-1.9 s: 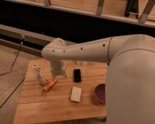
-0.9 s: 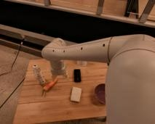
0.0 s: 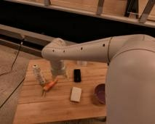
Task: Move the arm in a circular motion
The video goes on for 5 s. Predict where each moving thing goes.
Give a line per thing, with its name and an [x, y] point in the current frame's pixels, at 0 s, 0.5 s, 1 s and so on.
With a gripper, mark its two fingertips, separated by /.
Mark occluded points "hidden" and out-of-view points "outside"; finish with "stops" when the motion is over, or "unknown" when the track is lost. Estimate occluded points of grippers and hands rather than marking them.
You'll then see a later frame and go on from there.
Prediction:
robot's right gripper: [54, 81]/[69, 80] [54, 81]/[69, 80] [54, 81]/[69, 80] [59, 80]/[74, 79] [69, 74]/[84, 73] [73, 62]/[86, 60] [66, 57]/[78, 54] [55, 59]/[67, 55] [44, 63]/[56, 59] [39, 70]/[53, 66] [42, 79]/[56, 74]

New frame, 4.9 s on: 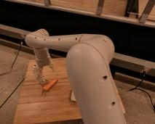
robot's right gripper: [41, 78]/[55, 73] [48, 84]/[63, 79] [58, 83]/[74, 79] [69, 77]/[85, 74] [78, 66]/[93, 63] [76, 57]/[90, 54] [67, 53]/[80, 50] [55, 57]/[66, 52] [44, 62]/[56, 56] [38, 71]/[52, 65] [37, 83]/[52, 77]

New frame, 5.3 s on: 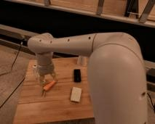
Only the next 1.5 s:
robot's right gripper: [42, 87]/[58, 81] [54, 86]/[70, 82] [62, 84]/[78, 79] [62, 84]/[78, 80]

